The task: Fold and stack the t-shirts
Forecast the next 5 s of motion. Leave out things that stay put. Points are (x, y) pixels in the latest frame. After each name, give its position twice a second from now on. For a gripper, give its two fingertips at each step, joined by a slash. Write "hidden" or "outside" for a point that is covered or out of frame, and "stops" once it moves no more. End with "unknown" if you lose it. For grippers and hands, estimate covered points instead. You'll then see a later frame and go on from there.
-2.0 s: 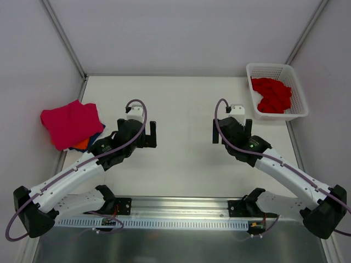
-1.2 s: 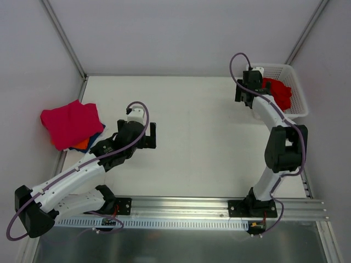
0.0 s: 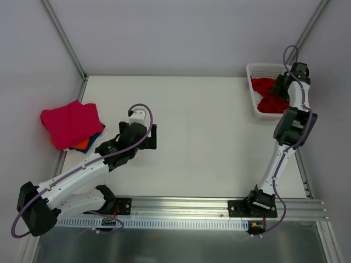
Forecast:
red t-shirt: (273, 95) (271, 95) (258, 96) (214, 98) (172, 94) (204, 138) (211, 140) stops
robot's left gripper: (133, 135)/(154, 137) (133, 136)/(153, 138) (133, 136)/(153, 138) (137, 138)/(157, 139) (137, 137)/(157, 137) (135, 138)/(155, 138) (151, 135)/(169, 137) (168, 122)/(184, 125) (169, 124)/(185, 127) (164, 123)/(180, 126) (163, 126)/(178, 129)
robot's right gripper: (273, 97)/(286, 102) (275, 102)/(275, 102) (258, 71)/(258, 71) (224, 62)/(224, 62) (192, 64)/(192, 64) (220, 125)/(226, 126) (227, 129)/(246, 133) (217, 139)/(236, 141) (210, 143)/(227, 144) (213, 139)/(228, 139) (213, 138)/(227, 138)

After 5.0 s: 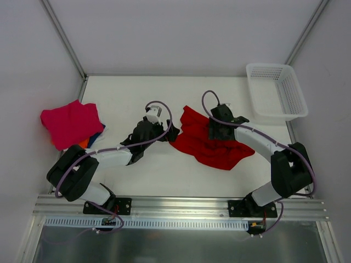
red t-shirt: (211, 140) (211, 140) (217, 135) (242, 145) (214, 122) (182, 111) (207, 145) (208, 154) stops
robot's left gripper: (163, 126)/(179, 129) (161, 126)/(177, 129) (161, 126)/(177, 129) (163, 127)/(178, 129) (163, 128)/(179, 130) (159, 129)/(175, 130) (159, 130)/(175, 131) (161, 133)/(176, 133) (162, 138)/(178, 137) (168, 146)/(182, 144) (180, 145)/(180, 145)
robot's right gripper: (213, 137)/(227, 137) (221, 139)/(221, 139) (238, 109)/(238, 109) (275, 96)/(275, 96) (231, 61)/(231, 61) (228, 45)/(228, 45) (246, 104)/(246, 104) (251, 145)/(251, 145) (234, 167)/(234, 167) (227, 172)/(227, 172) (225, 174)/(225, 174)

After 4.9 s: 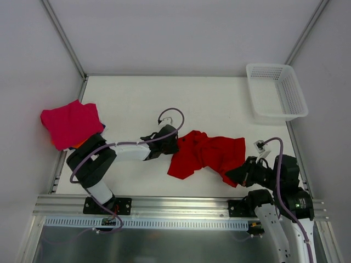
red t-shirt: (208, 156) (210, 143) (210, 142) (211, 148) (211, 149) (211, 149) (211, 149) (212, 149) (219, 143) (232, 131) (236, 125)
robot's left gripper: (178, 148)/(178, 148) (196, 110)/(196, 110) (186, 104)/(186, 104) (159, 133)/(178, 130) (146, 154)/(161, 150) (146, 155)/(162, 152) (147, 156)/(163, 153) (148, 157)/(164, 154) (156, 156)/(171, 154) (181, 152)/(194, 152) (185, 153)/(198, 155)
robot's right gripper: (226, 173)/(226, 173) (224, 175)/(224, 175) (221, 178)/(222, 178) (209, 169)/(218, 164) (187, 113)/(203, 113) (179, 125)/(193, 120) (180, 131)/(190, 127) (184, 126)/(184, 126) (220, 83)/(220, 83) (282, 66)/(282, 66) (294, 59)/(294, 59)

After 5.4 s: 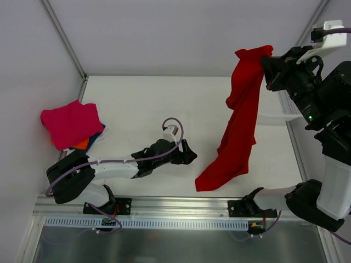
red t-shirt: (239, 121) (217, 127) (219, 130) (221, 135) (223, 140) (214, 148) (203, 154) stops
robot's left gripper: (184, 153)/(196, 154) (184, 155)/(194, 158) (209, 169)/(221, 178) (200, 171)/(213, 177) (179, 168)/(194, 169) (157, 145)/(169, 140) (145, 121)/(155, 116) (140, 121)/(151, 116) (137, 125)/(147, 121) (137, 123)/(148, 118) (139, 121)/(149, 117)
robot's right gripper: (265, 57)/(265, 57) (261, 60)/(261, 60) (252, 74)/(252, 74) (267, 83)/(267, 83) (275, 102)/(275, 102) (274, 132)/(276, 132) (248, 141)/(272, 143) (207, 123)/(227, 120) (199, 118)/(218, 115) (201, 121)/(220, 119) (201, 125)/(219, 122)

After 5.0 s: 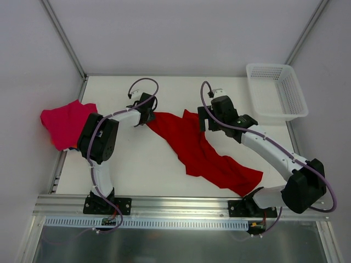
red t-shirt: (201, 153) (201, 153) (201, 153) (201, 153) (201, 153) (201, 153) (201, 153) (201, 153) (201, 151) (200, 136) (199, 113)
robot's left gripper: (138, 121)/(148, 117) (143, 113)/(148, 111) (143, 115)/(146, 114) (139, 117)/(147, 114) (143, 115)/(144, 115) (144, 115)/(144, 115) (144, 115)/(144, 115) (144, 115)/(144, 115) (144, 116)/(144, 115) (138, 100)/(138, 100) (118, 77)/(119, 77)
robot's right gripper: (201, 124)/(219, 121) (201, 126)/(219, 123) (196, 119)/(214, 117) (193, 121)/(210, 119) (194, 120)/(211, 118) (182, 104)/(198, 103) (184, 113)/(197, 113) (179, 116)/(188, 115) (188, 115)/(188, 115) (216, 82)/(216, 82) (270, 75)/(270, 75)

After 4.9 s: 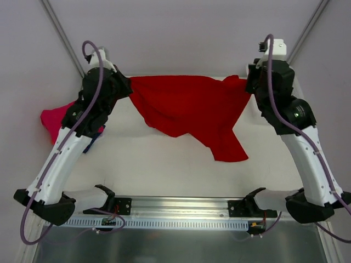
red t-shirt: (195, 110) (210, 119) (203, 137) (195, 146) (195, 139) (195, 134) (195, 134) (195, 134) (194, 134) (191, 133) (190, 133)
robot's left gripper: (129, 79)/(129, 79) (101, 87)/(101, 87) (98, 93)/(99, 93) (131, 91)/(131, 91) (124, 100)/(140, 97) (130, 95)/(148, 92) (150, 135)/(150, 135) (153, 151)/(153, 151) (151, 150)/(152, 150) (145, 144)/(146, 144) (139, 132)/(158, 127)
robot's right gripper: (253, 74)/(253, 74) (321, 88)/(321, 88) (336, 85)/(336, 85) (253, 84)/(253, 84) (219, 80)/(237, 80) (224, 86)/(244, 86) (222, 129)/(222, 129) (217, 150)/(217, 150) (219, 152)/(219, 152) (222, 152)/(222, 152) (214, 123)/(236, 125)

